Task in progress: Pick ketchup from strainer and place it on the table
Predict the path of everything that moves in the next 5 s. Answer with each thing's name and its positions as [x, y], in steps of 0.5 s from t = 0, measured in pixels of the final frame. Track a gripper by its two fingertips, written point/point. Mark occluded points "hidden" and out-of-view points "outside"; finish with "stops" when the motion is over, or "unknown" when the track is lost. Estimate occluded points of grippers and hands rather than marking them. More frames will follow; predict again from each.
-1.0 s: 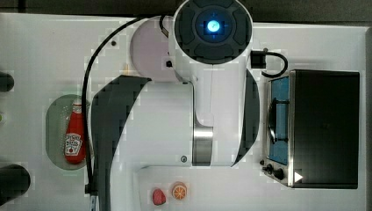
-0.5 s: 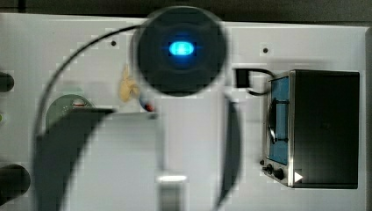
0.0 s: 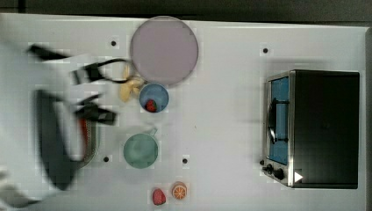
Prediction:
red ketchup bottle: [76, 133] [76, 133] [76, 133] [76, 133] [76, 133] [76, 133] [69, 126] [47, 107] [74, 74] [157, 47] hidden
gripper: [110, 114]/[73, 100] [50, 149]/[14, 149] [60, 155]/[29, 155] [83, 152]/[56, 150] [87, 154]/[62, 151] [84, 153]/[66, 151] [80, 151]/[62, 149] [55, 139]/[32, 135] [76, 105]/[51, 99] [178, 76]/[158, 66] [246, 109]/[230, 99]

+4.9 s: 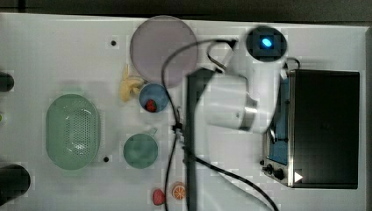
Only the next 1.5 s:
red ketchup bottle: hidden [228, 106] [215, 110] hidden
gripper: [241, 99]/[223, 89] [231, 124]/[215, 115] [209, 124]/[186, 115] [211, 108]/[186, 99]

